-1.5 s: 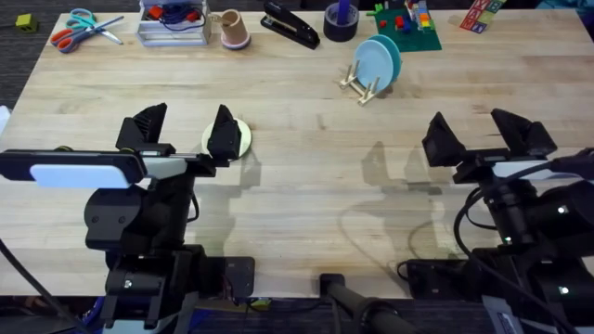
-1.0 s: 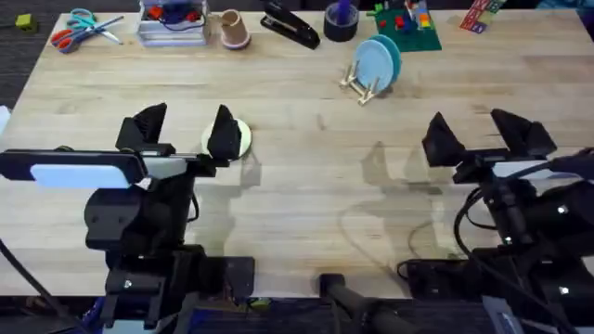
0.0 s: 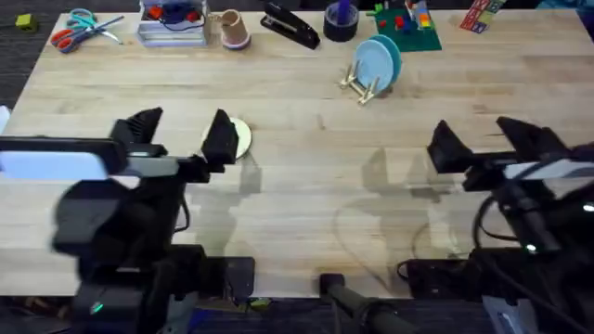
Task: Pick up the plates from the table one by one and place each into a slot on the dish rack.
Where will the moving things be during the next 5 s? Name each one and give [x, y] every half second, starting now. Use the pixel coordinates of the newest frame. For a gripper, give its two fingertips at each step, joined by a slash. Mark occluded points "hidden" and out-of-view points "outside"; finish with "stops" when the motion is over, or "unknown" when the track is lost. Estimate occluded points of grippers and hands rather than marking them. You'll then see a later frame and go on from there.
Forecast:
robot's left gripper: [160, 108]/[215, 109] [120, 101]/[190, 102] [87, 72]/[171, 73] [106, 64]/[183, 65] [125, 61]/[195, 60] [159, 61]/[164, 61] [163, 72]/[163, 72] [153, 68]/[153, 68] [178, 78]/[179, 78] [193, 84]/[193, 84] [182, 90]/[182, 90]
robot's right gripper: [446, 123]/[500, 121] [491, 106]/[562, 104] [526, 64]/outside [511, 69]/[589, 61] [479, 79]/[545, 73] [480, 70]/[547, 65] stops

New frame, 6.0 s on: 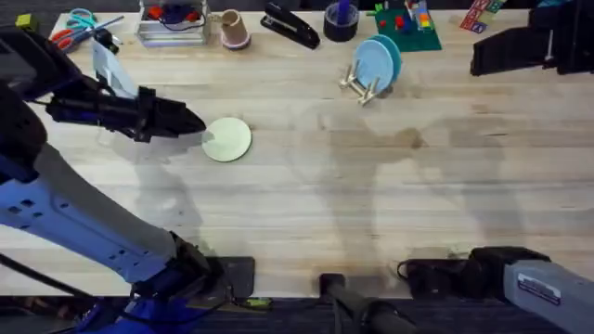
robot's left gripper: [202, 124]/[202, 124] [204, 140]/[204, 140] stops
robot's right gripper: [480, 68]/[547, 62] [477, 69]/[542, 64] [453, 56]/[512, 49] [389, 34]/[430, 39] [308, 66]/[343, 71] [253, 94]/[288, 95] [224, 100]/[261, 108] [215, 115]/[251, 124] [214, 119]/[250, 130] [233, 124]/[235, 124] [234, 124]/[234, 124]

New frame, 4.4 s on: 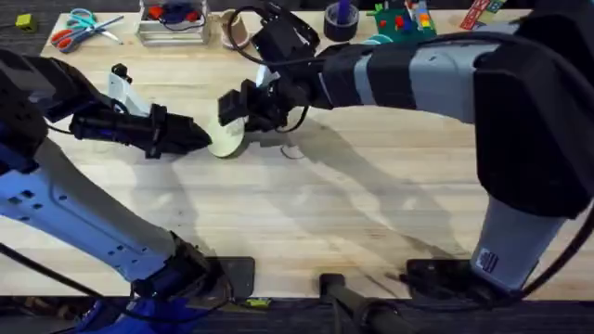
pale green plate: [226, 132] [222, 133] [219, 135] [248, 116] [286, 91] [341, 59] [408, 21] [424, 19] [421, 21] [419, 24] [410, 23]
robot's left gripper: [208, 140]/[208, 140] [208, 140]/[208, 140] [205, 141]/[205, 141] [163, 83]/[163, 83] [139, 77]/[139, 77] [117, 82]/[140, 79] [95, 86]/[164, 78] [105, 103]/[172, 94] stops
robot's right gripper: [226, 122]/[240, 127] [234, 124]/[234, 124] [231, 127]/[231, 127] [231, 122]/[231, 122] [282, 89]/[282, 89] [364, 32]/[364, 32] [424, 12]/[424, 12] [452, 5]/[452, 5] [439, 12]/[439, 12] [435, 15]/[435, 15] [422, 11]/[422, 11]

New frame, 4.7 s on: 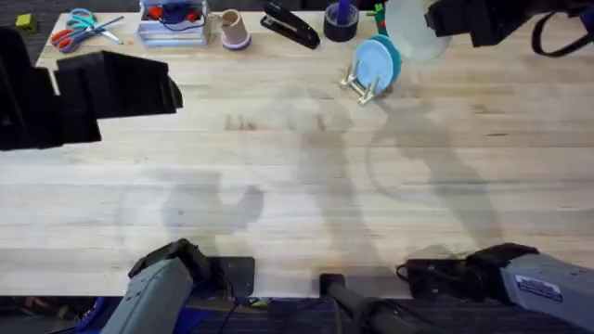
pale green plate: [418, 25] [406, 22] [394, 19] [387, 23] [383, 28] [381, 31] [380, 36] [373, 44] [369, 50] stops
robot's right gripper: [433, 14]/[433, 14] [416, 7]/[416, 7] [404, 11]/[404, 11] [398, 14]/[398, 14] [393, 20]/[393, 20] [390, 23]/[390, 23] [389, 30]/[389, 30] [385, 35]/[385, 35] [377, 45]/[377, 45] stops

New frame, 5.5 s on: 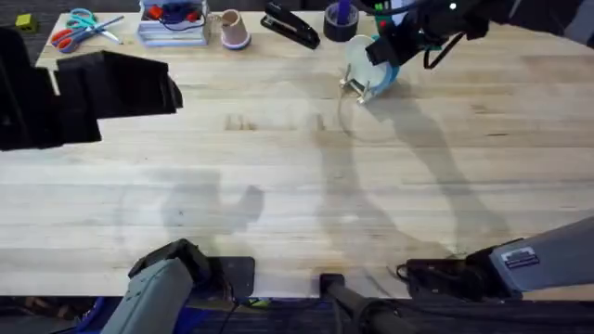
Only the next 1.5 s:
robot's right gripper: [374, 54]/[374, 54] [372, 58]/[376, 55] [384, 37]/[399, 26] [402, 43]/[438, 17]

